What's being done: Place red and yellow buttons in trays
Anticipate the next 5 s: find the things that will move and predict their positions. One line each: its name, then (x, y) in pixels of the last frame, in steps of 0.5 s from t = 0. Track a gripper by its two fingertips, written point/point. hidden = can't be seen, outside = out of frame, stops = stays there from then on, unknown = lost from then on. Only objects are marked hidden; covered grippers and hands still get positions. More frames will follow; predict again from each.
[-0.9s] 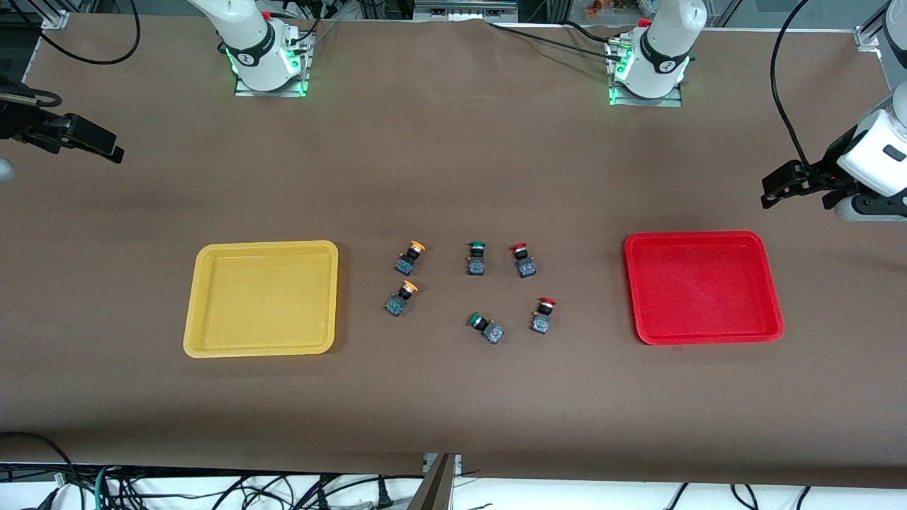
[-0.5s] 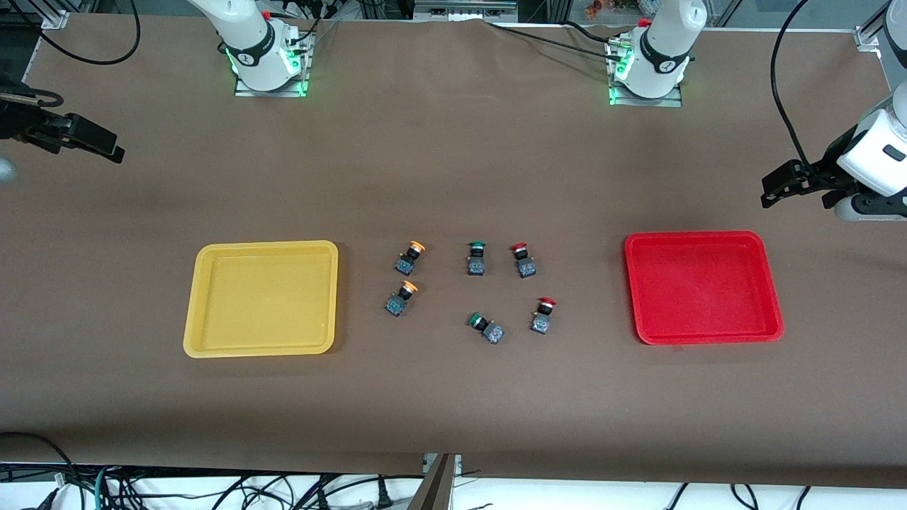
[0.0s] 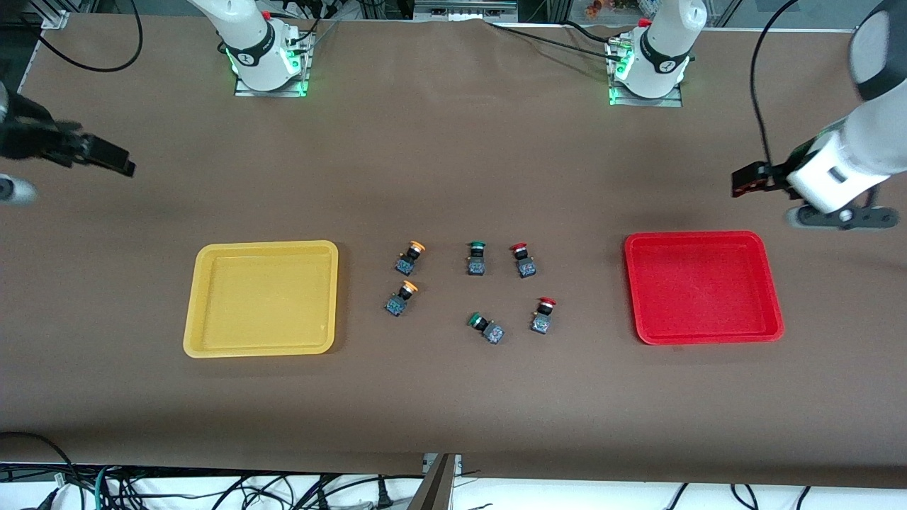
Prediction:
yellow push button: (410, 258) (410, 258) (410, 258) (410, 258) hidden (414, 264) (324, 275) (256, 283) stops
red push button: (543, 316) (543, 316) hidden hidden hidden hidden hidden hidden (686, 275) stops
robot's left gripper: (736, 192)/(789, 194) (627, 273)/(671, 281) (531, 316)/(568, 329) (521, 316)/(553, 328) (547, 306)/(562, 311) (663, 285)/(679, 294) (676, 275)/(692, 286) (637, 270)/(673, 290) (533, 268)/(571, 269) (509, 270)/(544, 265) (517, 269)/(533, 267)
robot's right gripper: (73, 162)/(130, 171) (205, 259)/(250, 270) (338, 280)/(371, 299) (381, 266)/(412, 285) (394, 259)/(421, 274) (397, 267)/(411, 275) (312, 280)/(328, 285) (246, 287)/(262, 290) (240, 288)/(270, 294) (331, 290)/(366, 305) (374, 294)/(405, 311)

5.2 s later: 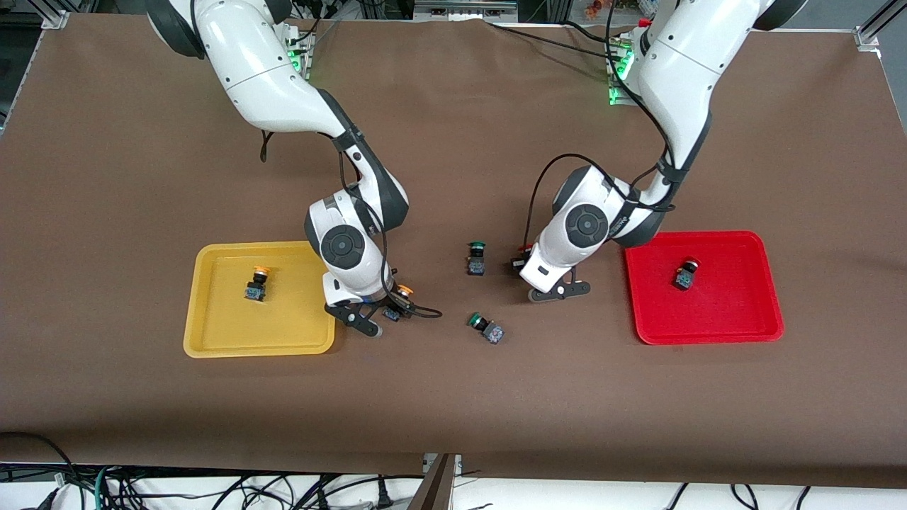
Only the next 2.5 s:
yellow push button: (398, 302) (353, 300) (305, 296) (300, 291) stops
red push button: (526, 262) hidden hidden (728, 299) stops
robot's left gripper: (523, 270)/(538, 268) (636, 269)/(654, 273) (723, 288)/(738, 299) (721, 292)/(747, 317) (737, 249)/(787, 270) (764, 213)/(827, 210)
robot's right gripper: (375, 297)/(400, 311) (353, 301)/(368, 307) (268, 299)/(285, 301) (273, 294)/(300, 297) (168, 253)/(217, 256) (78, 172)/(139, 177)

